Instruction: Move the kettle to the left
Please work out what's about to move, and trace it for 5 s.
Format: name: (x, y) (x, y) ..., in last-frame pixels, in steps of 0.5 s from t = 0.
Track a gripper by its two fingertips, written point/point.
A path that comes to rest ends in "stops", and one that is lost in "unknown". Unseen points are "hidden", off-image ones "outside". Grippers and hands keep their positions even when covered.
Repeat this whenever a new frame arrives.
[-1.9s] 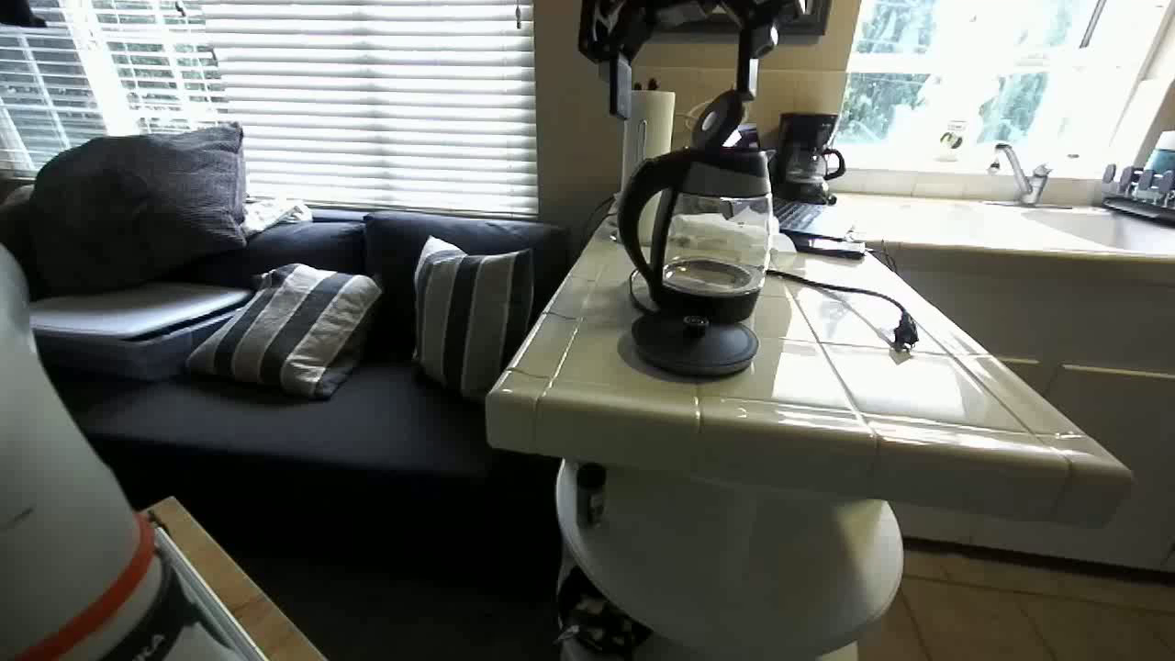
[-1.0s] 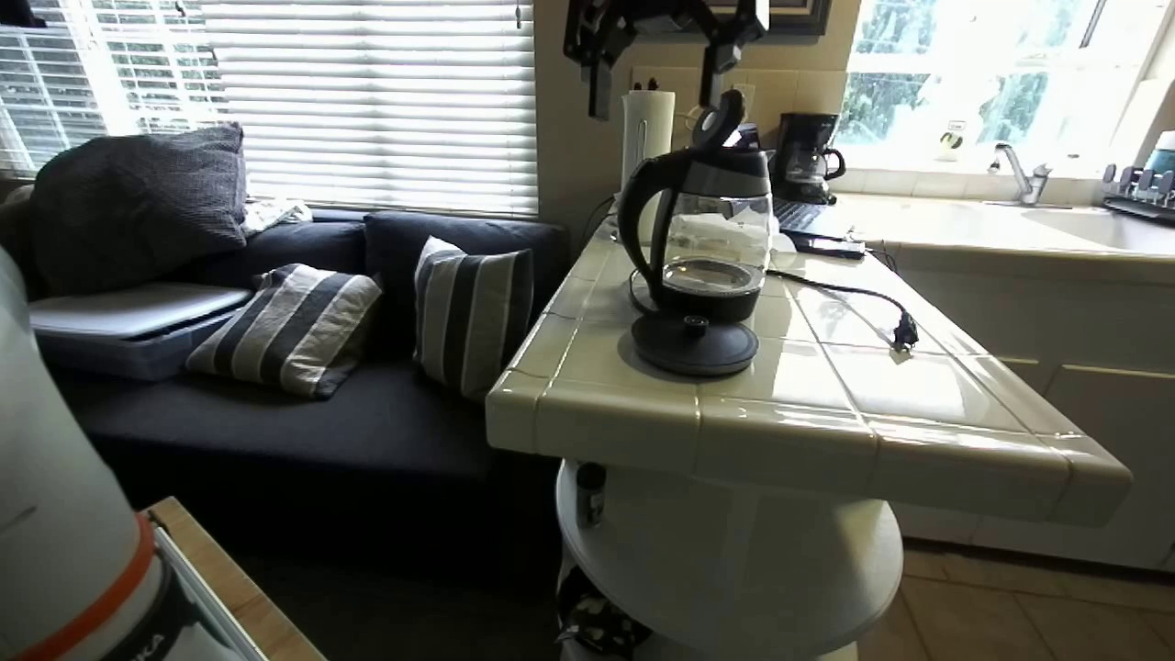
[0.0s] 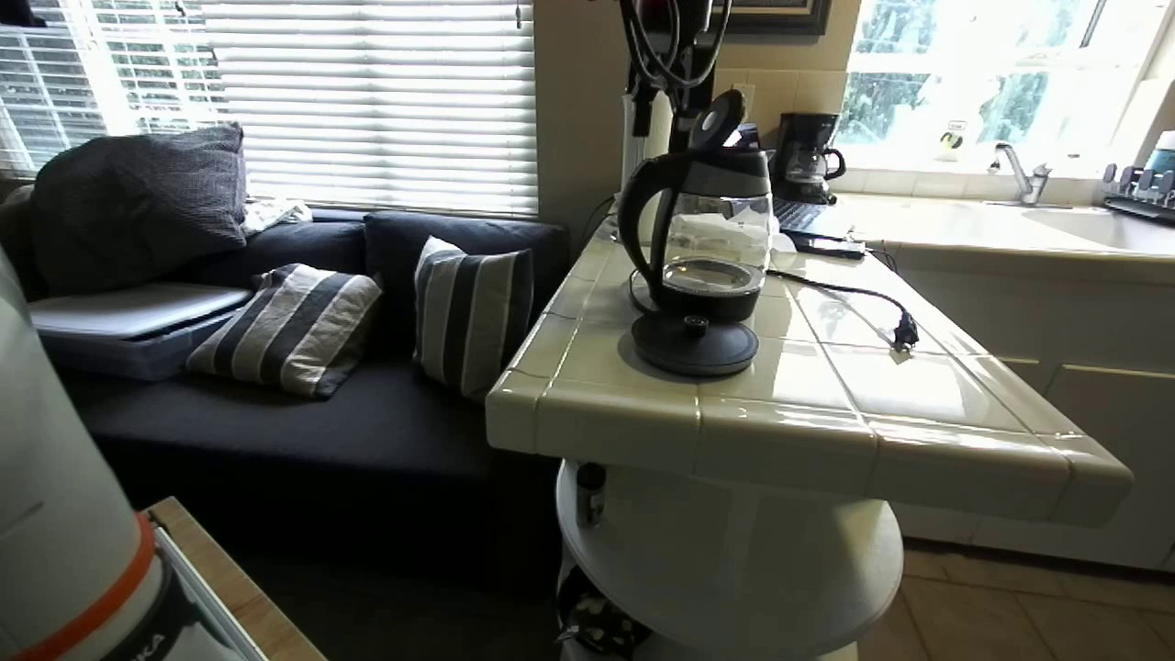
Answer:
gripper: (678, 153)/(643, 139) (681, 176)/(651, 161) (679, 186)/(652, 171) (670, 185)/(657, 177) (674, 182)/(662, 175) (676, 182)/(663, 176) (681, 175)/(664, 174) (696, 154)/(677, 154) (703, 130)/(683, 130) (693, 139)/(672, 140) (675, 128)/(631, 131)

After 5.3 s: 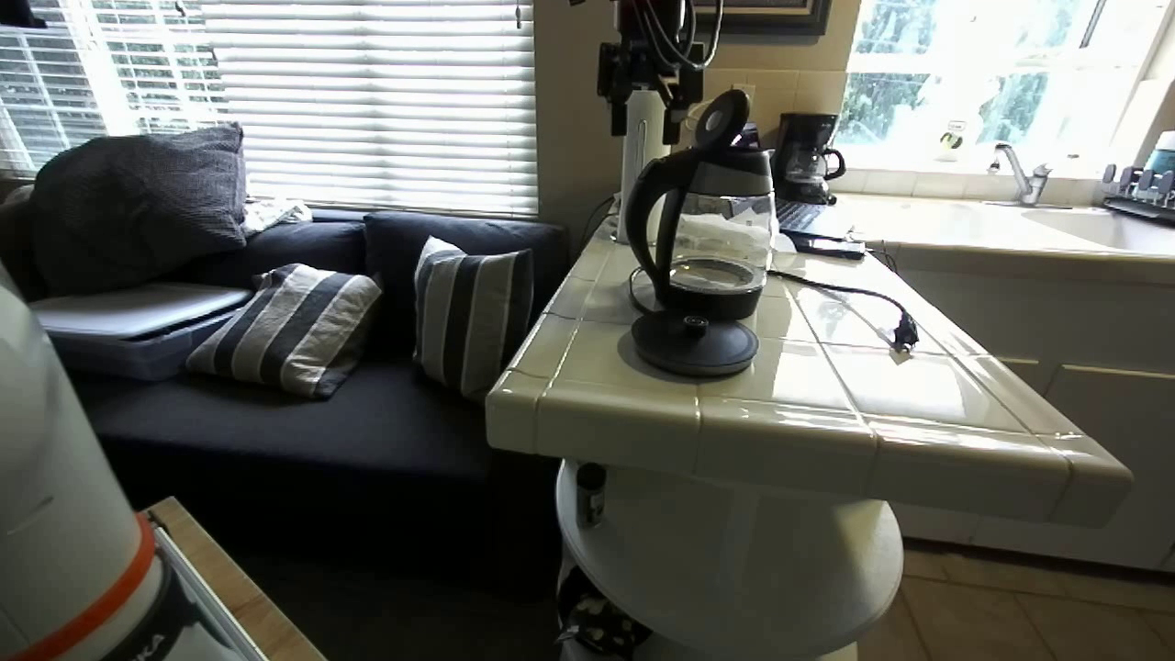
gripper: (671, 143)/(622, 137) (684, 150)/(628, 121) (691, 184)/(639, 127) (686, 189)/(636, 129) (661, 170)/(620, 104) (666, 193)/(633, 127) (671, 202)/(644, 138) (659, 200)/(637, 135) (659, 196)/(642, 140) (659, 206)/(642, 143) (649, 207)/(633, 146)

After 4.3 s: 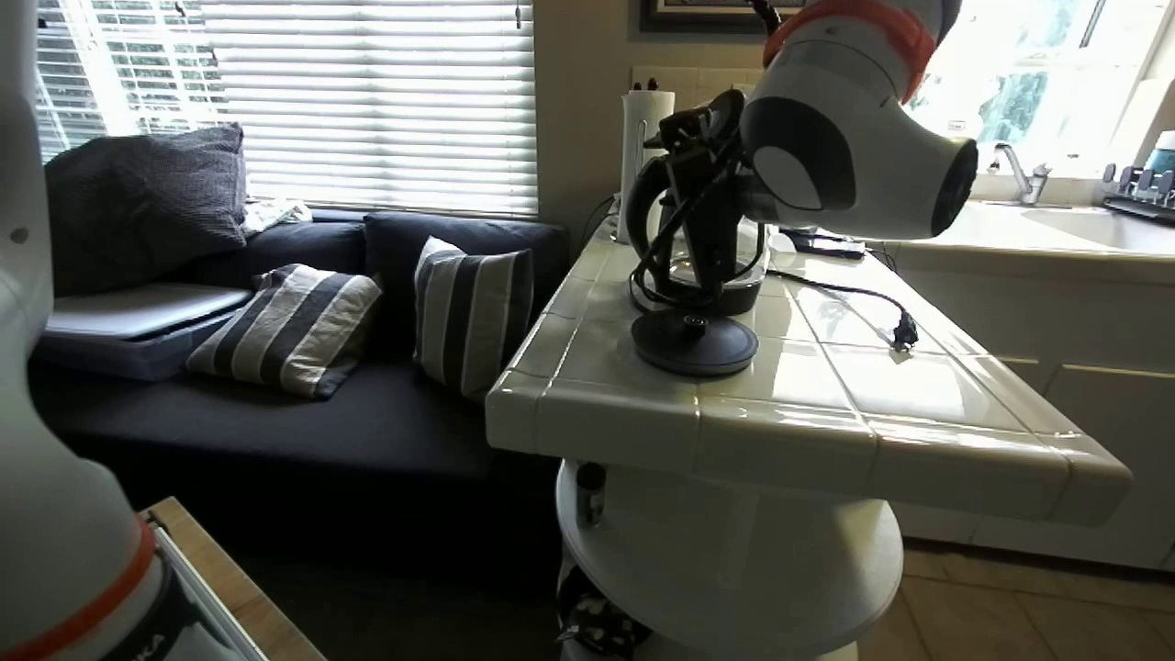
glass electric kettle: (703, 220) (699, 219) (695, 218) (688, 216) (680, 215) (684, 213) (691, 206) (696, 184) (678, 166) (660, 147) (662, 157)
gripper: (659, 200)/(645, 150) (654, 207)/(637, 145) (648, 206)/(628, 147) (638, 207)/(612, 163) (629, 203)/(612, 183) (633, 198)/(616, 183) (641, 201)/(622, 189) (645, 183)/(625, 172) (623, 148)/(604, 136) (601, 123)/(584, 108) (619, 144)/(605, 129)

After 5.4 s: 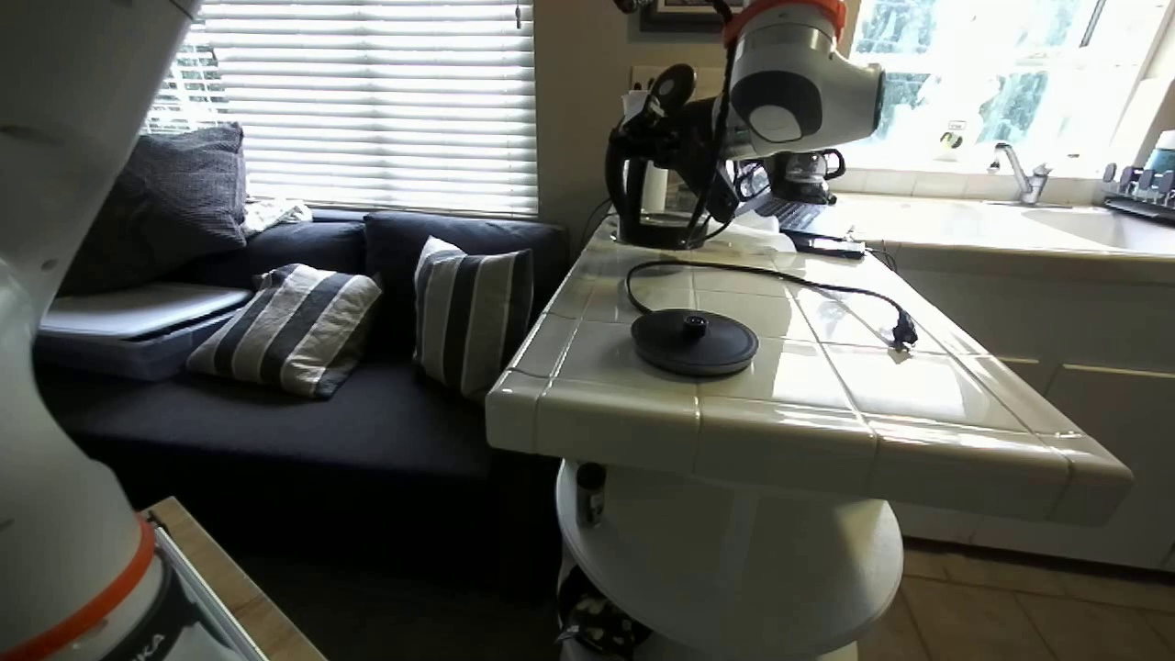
glass electric kettle: (665, 171) (659, 182) (664, 184) (669, 185) (672, 188) (683, 193) (698, 198) stops
black power cord with plug: (793, 281) (793, 281) (793, 281) (793, 281) (795, 282) (807, 289) (822, 299) stops
gripper: (622, 156)/(609, 142) (620, 167)/(608, 154) (624, 172)/(613, 158) (626, 173)/(614, 160) (634, 178)/(623, 165) (640, 185)/(628, 173) (662, 191)/(649, 179) (661, 192)/(647, 179) (659, 191)/(645, 179) (668, 189)/(653, 176) (683, 190)/(652, 160)

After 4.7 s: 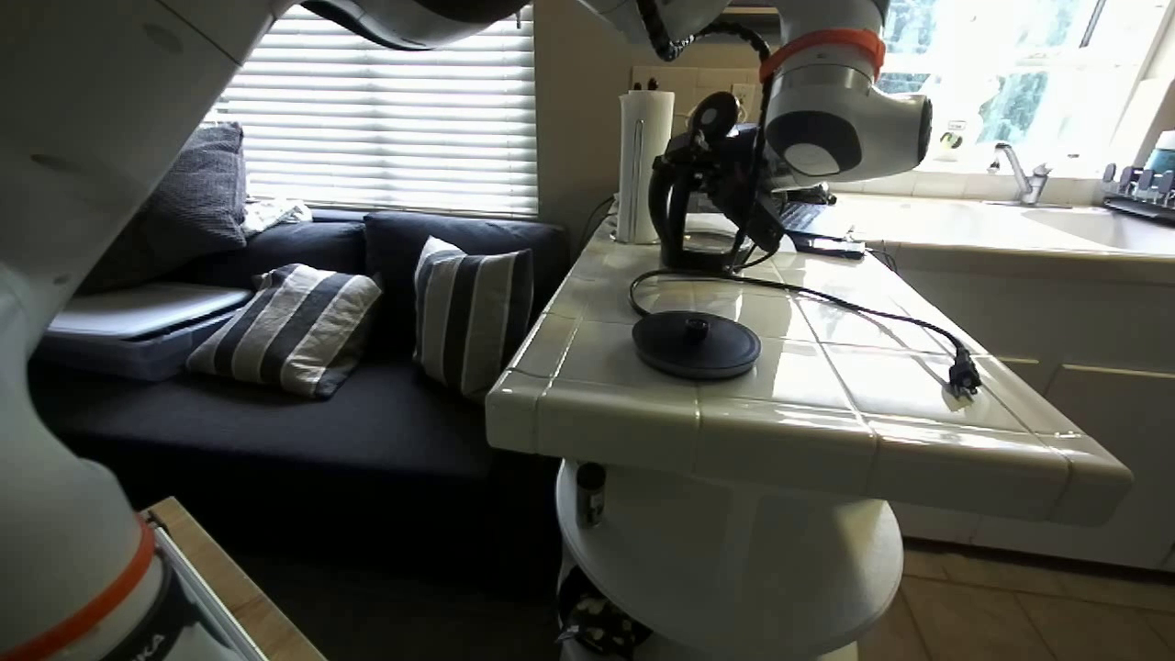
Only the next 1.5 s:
gripper: (676, 190)/(653, 169) (686, 194)/(655, 160) (700, 193)/(669, 149) (731, 161)/(680, 119)

